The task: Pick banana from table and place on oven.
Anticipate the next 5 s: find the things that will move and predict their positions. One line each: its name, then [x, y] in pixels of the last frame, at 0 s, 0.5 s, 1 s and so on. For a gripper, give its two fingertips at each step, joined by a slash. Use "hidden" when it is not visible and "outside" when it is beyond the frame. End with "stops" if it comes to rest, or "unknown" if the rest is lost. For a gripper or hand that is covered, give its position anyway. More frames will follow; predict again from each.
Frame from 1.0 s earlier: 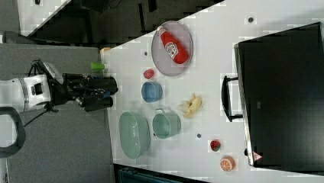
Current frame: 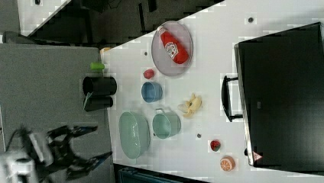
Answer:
peeled plush banana: [191, 106] [191, 106] [191, 106] [189, 106] [187, 106] [170, 102] [151, 96] [138, 95] [145, 99] [204, 101] [262, 102]
black robot gripper: [97, 128]/[112, 153] [146, 111]/[157, 132] [162, 100]/[174, 117] [172, 105]/[182, 117] [181, 109]/[190, 116] [165, 106]/[173, 112] [145, 101]/[152, 108] [131, 100]/[138, 108] [137, 104]/[145, 114] [196, 107]/[205, 116] [256, 109]/[265, 119]

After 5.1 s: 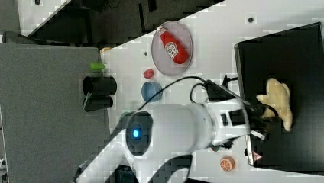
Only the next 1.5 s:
peeled plush banana: [276, 103] [278, 106] [280, 109] [282, 112]
black robot gripper: [270, 109]/[279, 119] [230, 103]/[244, 116] [190, 97]/[209, 112] [150, 91]/[174, 108]

